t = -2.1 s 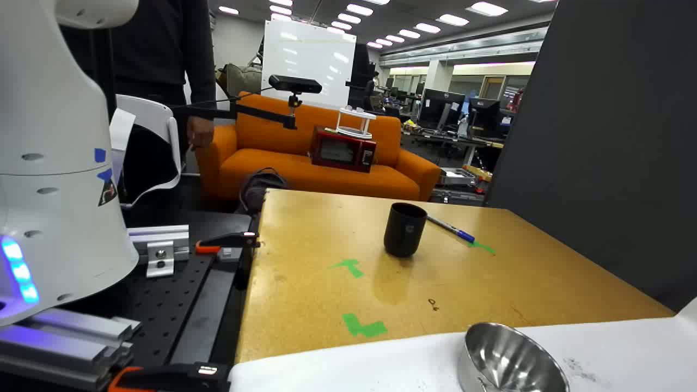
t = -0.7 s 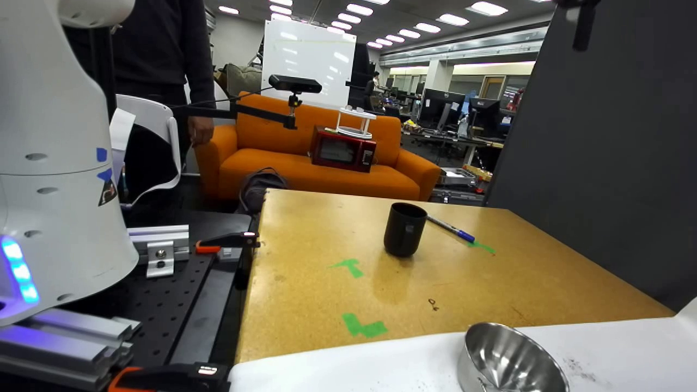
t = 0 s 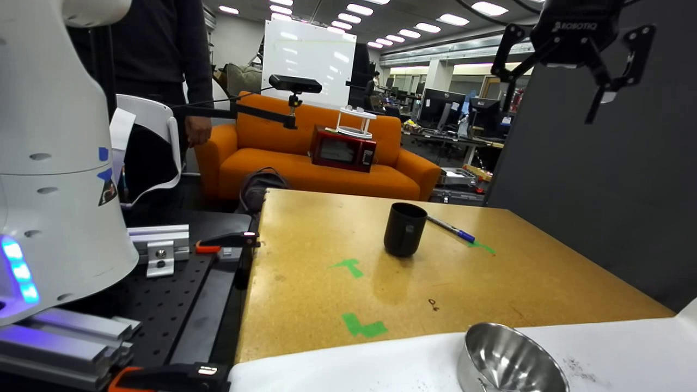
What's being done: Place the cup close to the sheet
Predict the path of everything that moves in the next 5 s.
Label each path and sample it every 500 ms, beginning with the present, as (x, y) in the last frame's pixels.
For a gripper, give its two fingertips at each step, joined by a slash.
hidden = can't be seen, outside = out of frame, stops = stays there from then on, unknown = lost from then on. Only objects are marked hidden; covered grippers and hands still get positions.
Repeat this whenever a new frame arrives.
gripper: (587, 121)/(511, 114) (551, 135)/(485, 129) (521, 176)/(462, 165) (514, 196)/(458, 185) (515, 195)/(458, 184) (503, 200)/(451, 191) (455, 217)/(414, 205) (438, 219)/(399, 206) (409, 231)/(369, 216) (416, 247)/(371, 234) (434, 227)/(392, 218)

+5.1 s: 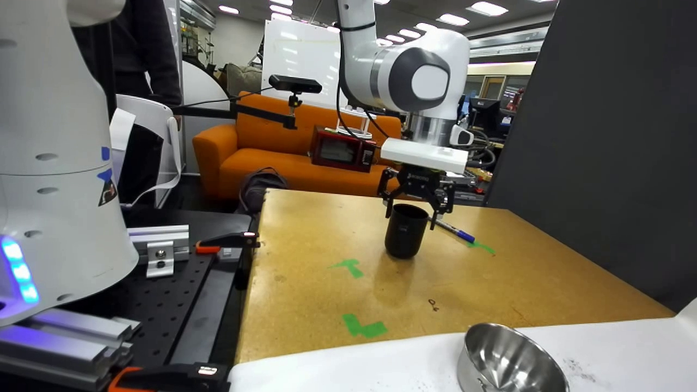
black cup: (406, 231) (405, 231) (405, 231) (405, 231) (407, 232) (422, 234) (467, 230) (510, 227) (507, 236) (501, 246) (495, 255)
gripper: (431, 226)/(391, 217) (420, 236)/(382, 223) (422, 240)/(383, 227) (418, 244)/(388, 236) (409, 243)/(401, 241) (422, 243)/(413, 241) (479, 239)/(468, 237) (534, 239)/(523, 238) (526, 268)/(516, 267) (526, 261)/(516, 260) (537, 247)/(503, 245)

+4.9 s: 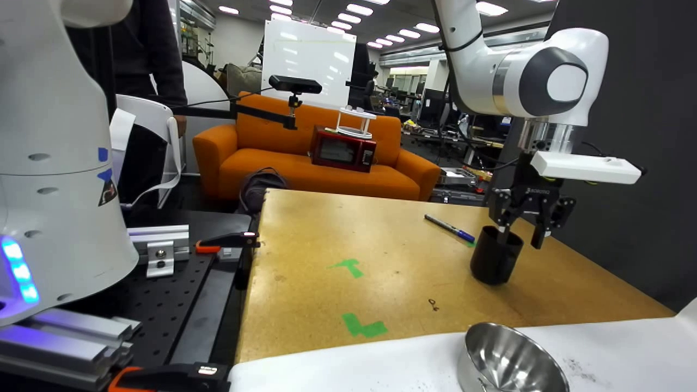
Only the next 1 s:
gripper: (535, 246)/(505, 244) (542, 240)/(497, 236) (547, 220)/(500, 212)

